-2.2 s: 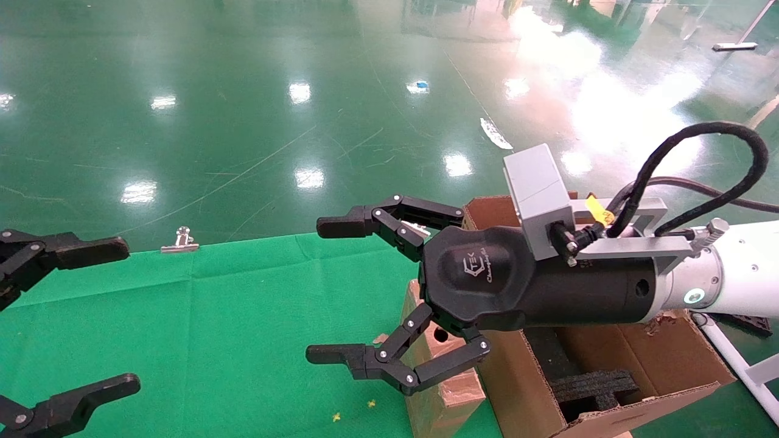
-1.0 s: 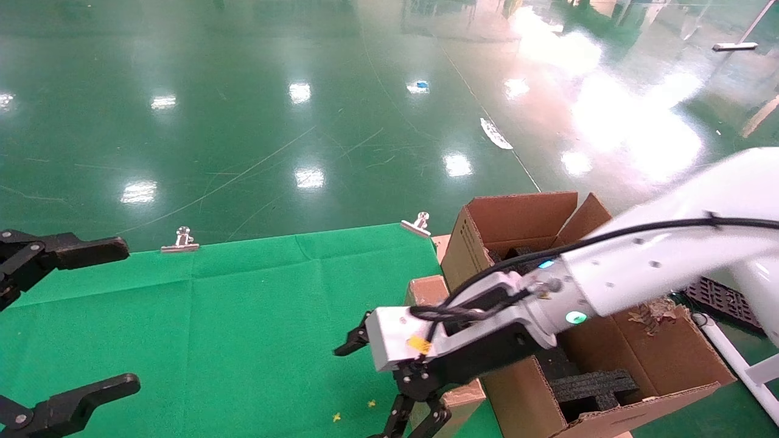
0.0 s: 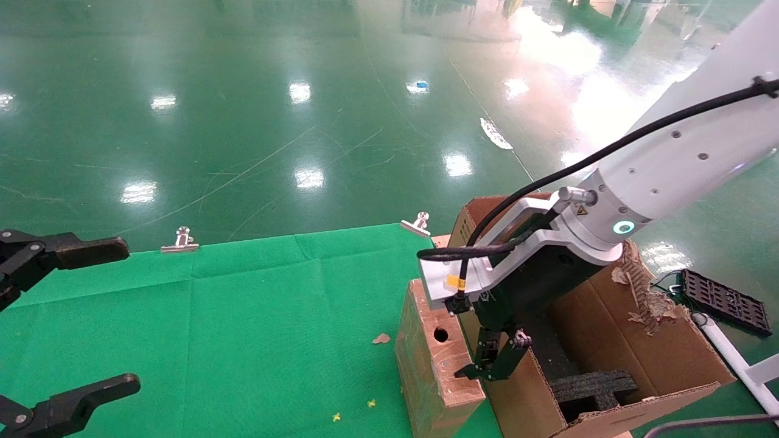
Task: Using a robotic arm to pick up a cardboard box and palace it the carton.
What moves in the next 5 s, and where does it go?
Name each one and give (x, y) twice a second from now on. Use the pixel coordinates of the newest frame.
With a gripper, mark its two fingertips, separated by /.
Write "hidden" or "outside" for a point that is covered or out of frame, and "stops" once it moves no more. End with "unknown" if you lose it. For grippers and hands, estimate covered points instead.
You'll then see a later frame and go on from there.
small brown cardboard box: (438, 358) (438, 358) (438, 358) (438, 358) (441, 358) (445, 358) (421, 263) (485, 202) (620, 207) (623, 290) (614, 302)
robot's left gripper: outside/(28, 308) outside/(28, 308) outside/(28, 308) outside/(28, 308) outside/(28, 308) (38, 437)/(34, 311) (57, 408)/(52, 325) (67, 375)/(65, 348) (68, 366)/(67, 356) (66, 379)/(64, 345) (55, 412)/(50, 323)
robot's right gripper: (452, 374)/(433, 313) (466, 369)/(451, 310) (453, 359)/(475, 315) (426, 379)/(455, 341) (428, 381)/(454, 343) (441, 381)/(460, 352) (420, 310)/(429, 299) (509, 141)/(516, 136) (609, 206)/(617, 203) (629, 279)/(637, 276) (631, 307)/(639, 306)

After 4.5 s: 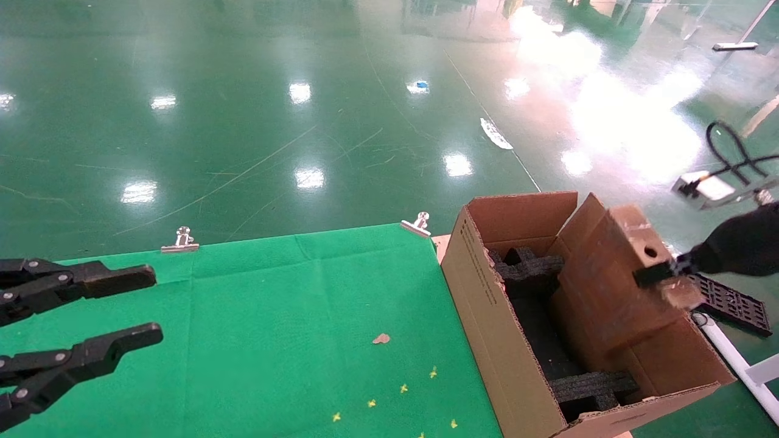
small brown cardboard box: (623, 290) (614, 302) (602, 314) (593, 318) (593, 318) (577, 326) (566, 332) stops
robot's left gripper: (66, 379)/(64, 345) (55, 412)/(50, 323) outside/(32, 310) outside/(28, 308) stops
robot's right gripper: (629, 279)/(637, 276) (631, 307)/(639, 306) (605, 322)/(612, 319) (595, 329)/(601, 327) (599, 329)/(609, 325) (592, 323)/(613, 316) (578, 255)/(610, 242) (573, 150)/(609, 130) (510, 153)/(539, 128) (428, 190)/(450, 157) (369, 237)/(385, 188)

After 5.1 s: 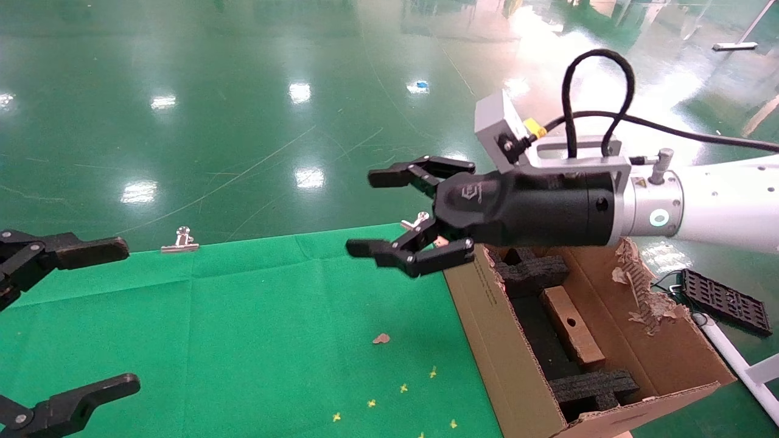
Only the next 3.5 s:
robot's right gripper: (360, 249)/(374, 195) (329, 328)/(335, 241) (324, 368)/(326, 263) (324, 358)/(328, 258) stops

